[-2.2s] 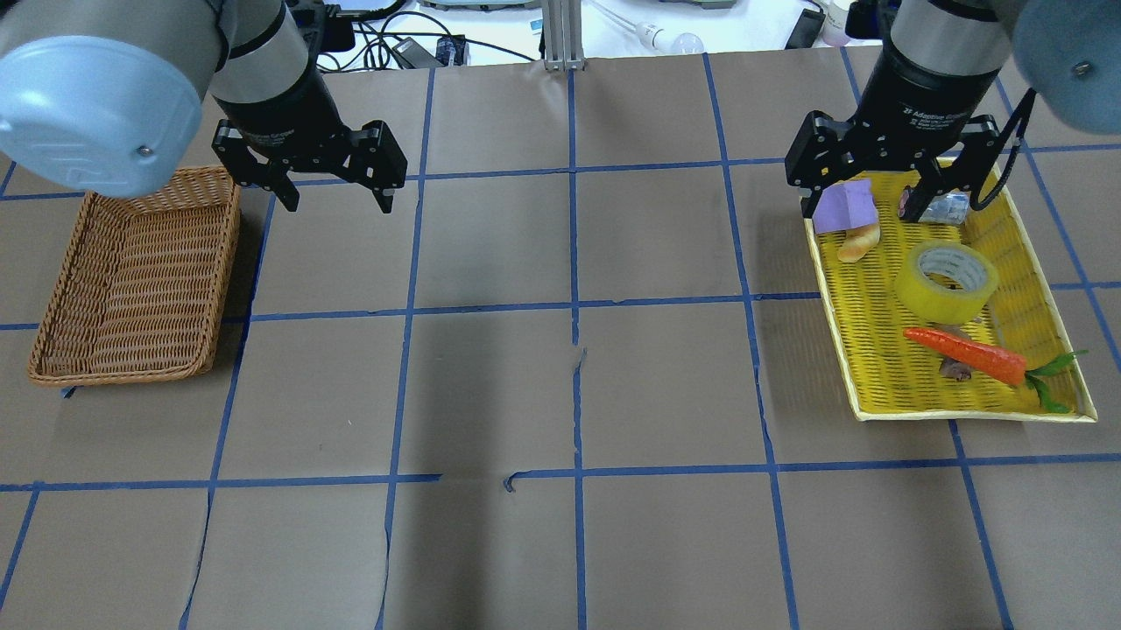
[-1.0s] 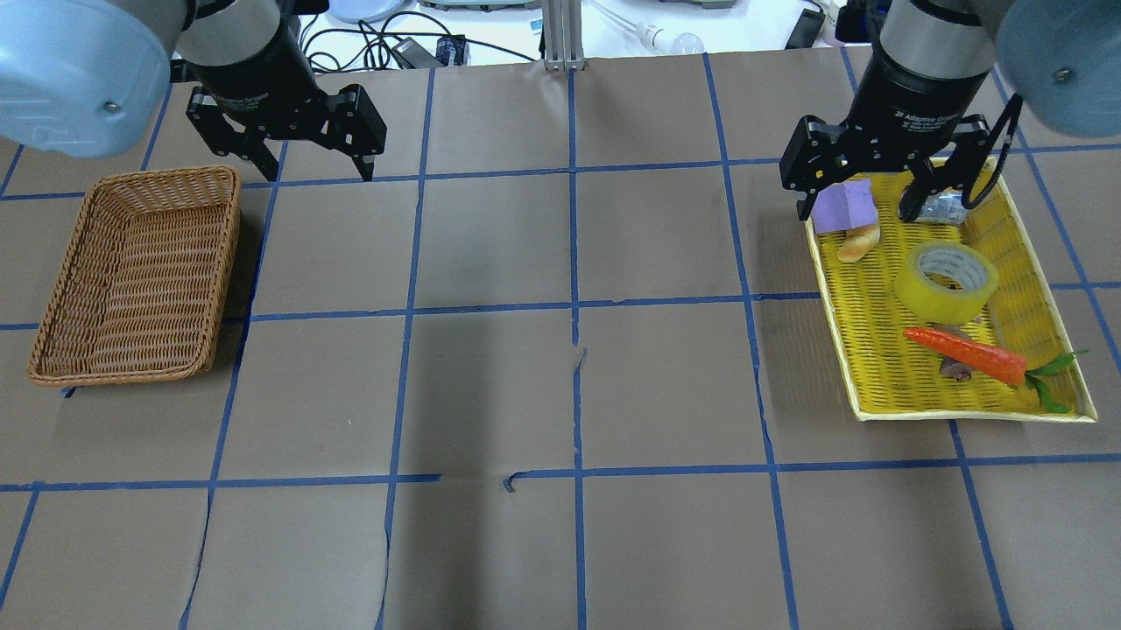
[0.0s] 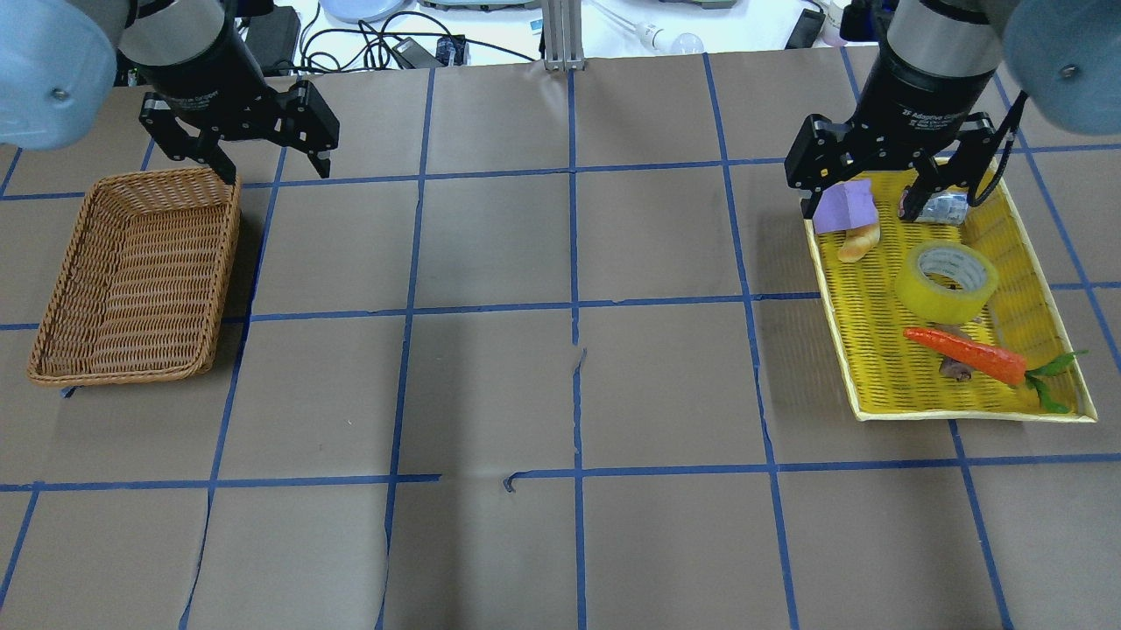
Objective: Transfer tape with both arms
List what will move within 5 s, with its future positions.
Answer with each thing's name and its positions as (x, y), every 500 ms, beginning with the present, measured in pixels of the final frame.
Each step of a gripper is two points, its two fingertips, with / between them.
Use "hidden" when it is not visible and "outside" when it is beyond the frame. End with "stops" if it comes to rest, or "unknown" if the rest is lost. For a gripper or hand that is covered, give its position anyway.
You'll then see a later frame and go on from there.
yellow tape roll: (948, 282) (948, 282) (948, 282) (948, 282) (948, 282) (956, 280) (953, 269) (863, 262) (688, 296) (586, 352) (521, 385)
robot's right gripper: (810, 211)/(904, 211) (826, 195)/(917, 192) (909, 193)/(981, 174) (891, 248)/(950, 229) (898, 298)/(954, 282) (915, 289)/(940, 284) (938, 263)/(953, 260) (817, 248)/(833, 246) (620, 280)/(636, 282) (516, 343)/(531, 346) (483, 374)/(497, 376)

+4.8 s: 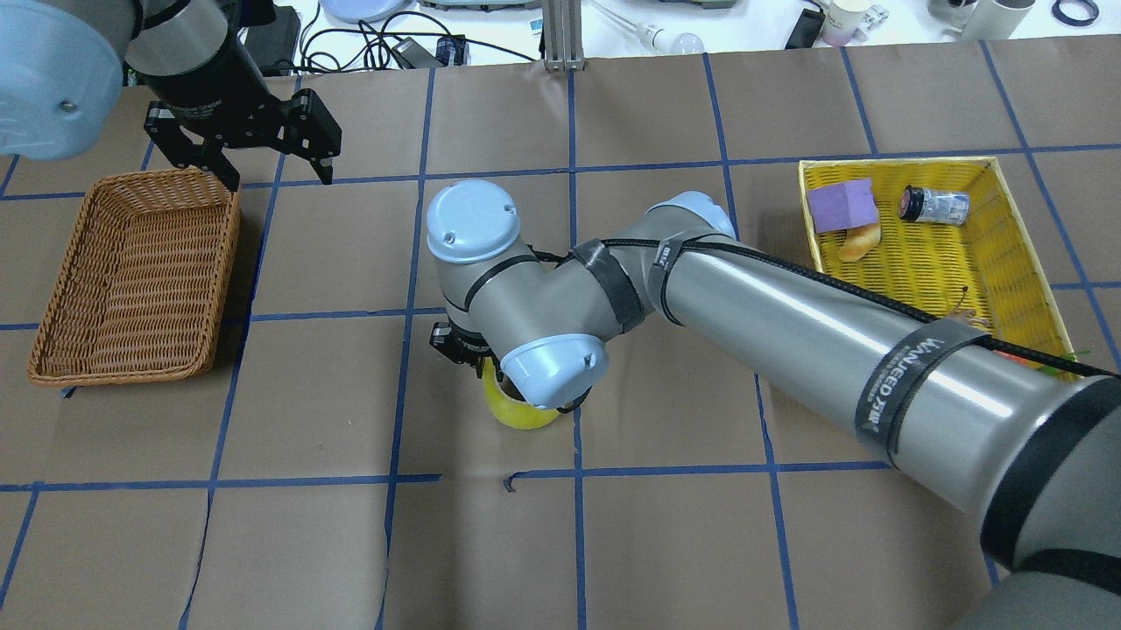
yellow tape roll: (522, 387) (519, 383) (516, 378) (513, 374) (513, 374) (513, 374) (513, 374) (517, 376) (510, 369) (404, 333) (244, 291)
robot's left gripper: (240, 185)/(325, 177) (242, 186)/(327, 178) (262, 209)/(346, 201) (349, 262)/(428, 258) (443, 337)/(512, 337) (453, 364)/(517, 365) (458, 367)/(520, 367) (473, 380)/(510, 378) (481, 380)/(496, 378) (387, 339)/(403, 337) (204, 298)/(219, 298)
robot's right gripper: (489, 369)/(503, 371) (471, 354)/(503, 358) (554, 276)/(624, 281) (688, 224)/(767, 228) (721, 218)/(804, 220) (755, 215)/(842, 220) (771, 214)/(861, 221) stops

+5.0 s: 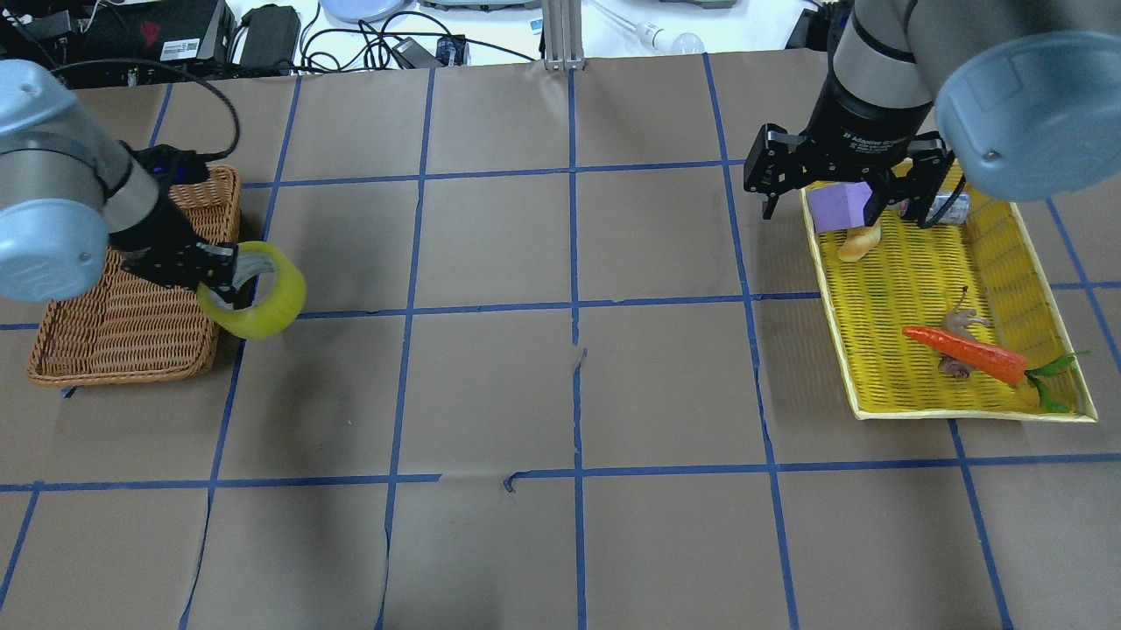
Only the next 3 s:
yellow tape roll: (252, 290) (150, 295) (124, 290) (142, 285) (149, 285) stops
robot's left gripper: (219, 298)/(235, 297) (83, 310)/(99, 311) (83, 287)/(98, 288) (93, 271)/(135, 269) (89, 212)/(153, 211) (202, 192)/(275, 191) (266, 217)/(346, 220)

